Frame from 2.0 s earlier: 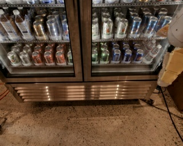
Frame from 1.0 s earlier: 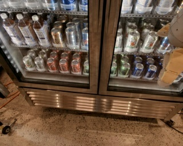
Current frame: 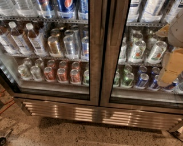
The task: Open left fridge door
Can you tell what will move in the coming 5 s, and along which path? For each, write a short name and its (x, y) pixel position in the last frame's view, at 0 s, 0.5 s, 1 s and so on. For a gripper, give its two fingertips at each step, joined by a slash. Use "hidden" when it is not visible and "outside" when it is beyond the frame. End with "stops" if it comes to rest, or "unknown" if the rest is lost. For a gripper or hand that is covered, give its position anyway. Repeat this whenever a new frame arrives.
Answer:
robot gripper with yellow fingers: (157, 34)/(162, 84) (151, 38)/(157, 90) (140, 47)/(146, 104) (150, 46)/(156, 101) (154, 49)/(164, 101) (148, 49)/(160, 101) (148, 50)/(160, 105) (144, 55)/(158, 115) (133, 55)/(148, 116) (118, 55)/(135, 119) (106, 57)/(125, 124)

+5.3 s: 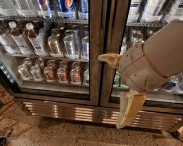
robot gripper with yellow fingers: (98, 58)/(118, 127) (101, 58)/(122, 126) (108, 60)/(130, 125) (104, 63)/(129, 128) (100, 65)/(127, 130) (100, 65)/(127, 128) (100, 65)/(126, 125) (101, 64)/(125, 123) (101, 64)/(125, 122) (97, 55)/(120, 113) (95, 49)/(117, 108)

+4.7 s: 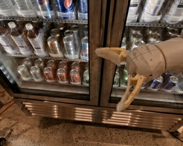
steel-framed glass fridge door: (52, 51) (52, 51) (52, 51) (52, 51) (52, 51) (57, 52) (54, 54) (46, 55) stops
robot gripper with yellow fingers: (96, 52)/(118, 110) (95, 47)/(117, 108) (93, 43)/(115, 105) (100, 39)/(112, 100) (103, 36)/(110, 95) (104, 34)/(108, 92) (105, 34)/(108, 92) (100, 34)/(103, 91) (85, 33)/(85, 90) (86, 32)/(86, 85) (90, 28)/(87, 69)

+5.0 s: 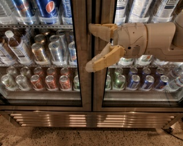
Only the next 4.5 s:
steel-framed glass fridge door: (46, 55) (51, 54) (56, 53) (59, 53) (57, 53) (54, 52) (39, 67) (24, 84) (23, 86) (23, 87)
robot gripper with yellow fingers: (90, 28)/(87, 69) (93, 27)/(85, 62) (97, 26)/(84, 56) (98, 27)/(83, 50) (90, 30)/(84, 44) (85, 33)/(84, 41) (83, 36)/(83, 41) (82, 39)/(82, 43) (83, 37)/(81, 47) (83, 35)/(80, 51)

